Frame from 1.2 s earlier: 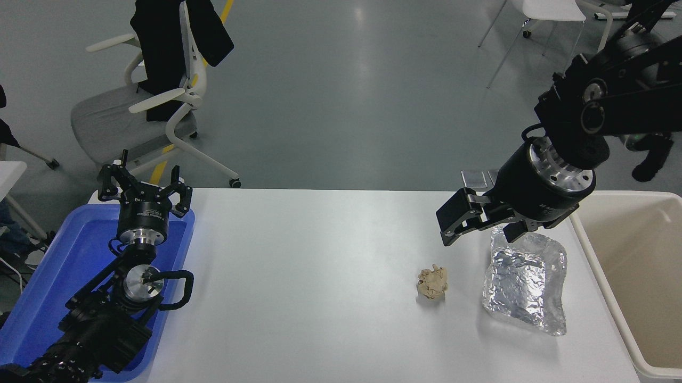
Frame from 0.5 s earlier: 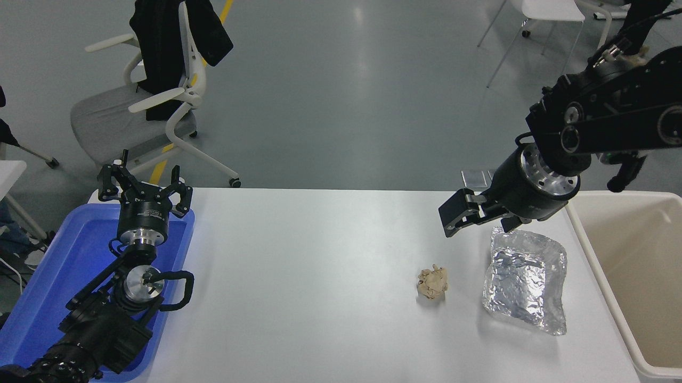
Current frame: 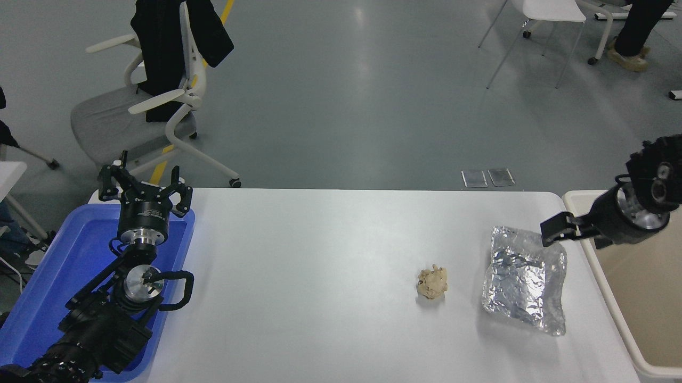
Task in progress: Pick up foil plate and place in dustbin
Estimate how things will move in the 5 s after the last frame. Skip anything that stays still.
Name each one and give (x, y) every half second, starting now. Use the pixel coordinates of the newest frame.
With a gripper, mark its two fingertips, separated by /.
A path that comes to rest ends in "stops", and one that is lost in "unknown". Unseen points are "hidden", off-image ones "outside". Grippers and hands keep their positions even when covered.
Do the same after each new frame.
crumpled aluminium foil plate: (524, 280) (524, 280) (524, 280) (534, 287) (547, 272) (598, 201) (639, 169) (668, 166) (674, 213) (650, 285) hidden
robot's right gripper: (545, 241)/(595, 243) (561, 279)/(607, 284) (555, 290)/(585, 295) (562, 291)/(562, 291) (569, 271)/(569, 271) (631, 194)/(631, 194) outside outside outside (681, 270)/outside (642, 264)/outside

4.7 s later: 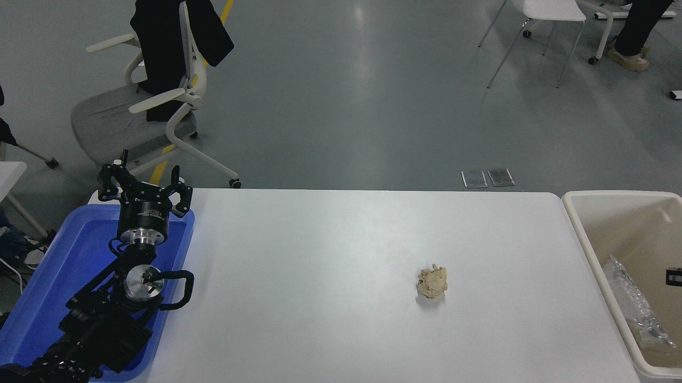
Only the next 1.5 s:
robot's right gripper: (674, 274)/outside (615, 251)/(666, 256) (550, 218)/(599, 216) (494, 217)/(552, 207)

